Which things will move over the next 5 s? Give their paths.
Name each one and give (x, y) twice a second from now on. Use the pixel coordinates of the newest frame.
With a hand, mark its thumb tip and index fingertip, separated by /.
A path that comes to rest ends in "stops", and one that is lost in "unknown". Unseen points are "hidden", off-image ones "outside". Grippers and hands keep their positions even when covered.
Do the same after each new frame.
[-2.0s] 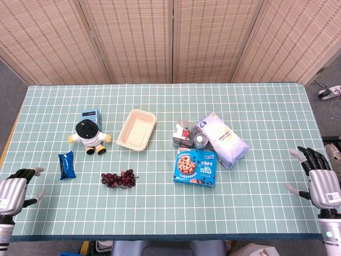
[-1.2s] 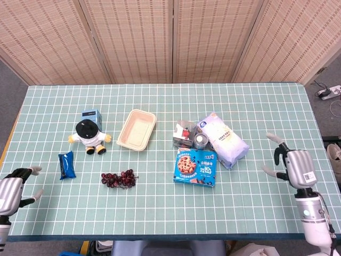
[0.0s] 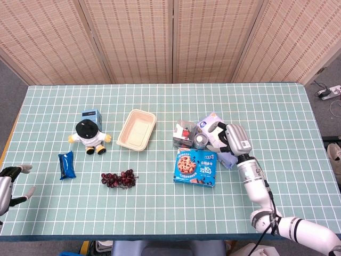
clear test tube with white cap: (199, 142) (199, 142) (199, 142) (199, 142) (200, 143) (202, 142) (205, 140) (206, 139) (207, 140) (196, 148) (190, 151)
right robot hand: (206, 146)/(209, 131) (200, 147)/(201, 133) (197, 146)/(198, 134) (195, 144)/(198, 136) (195, 143)/(199, 138) (195, 141)/(202, 136) (198, 138)/(206, 134) (197, 136)/(207, 132) (196, 137)/(210, 134) (187, 146)/(199, 142) (178, 151)/(186, 147)

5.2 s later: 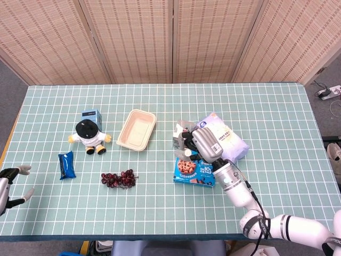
clear test tube with white cap: (189, 151) (182, 151) (189, 151) (189, 153) (190, 155) (187, 157) (186, 158) (191, 157) (188, 161) (202, 148) (212, 137)
right robot hand: (175, 153)/(182, 148) (176, 149)/(185, 146) (178, 150)/(185, 147) (178, 147)/(186, 148) (176, 150)/(185, 150) (175, 156)/(185, 153) (178, 157)/(186, 153) (175, 158)/(186, 154) (180, 159)/(189, 155) (193, 146)/(202, 142) (204, 134)/(214, 132)

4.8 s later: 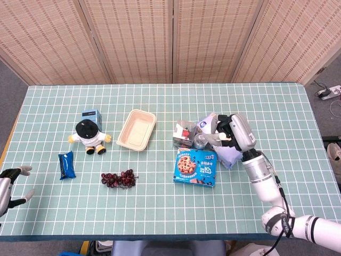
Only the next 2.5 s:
right robot hand: (203, 135)/(213, 132) (207, 132)/(216, 131) (204, 134)/(214, 132) (203, 134)/(212, 132) (201, 136)/(208, 134) (201, 139)/(206, 122)

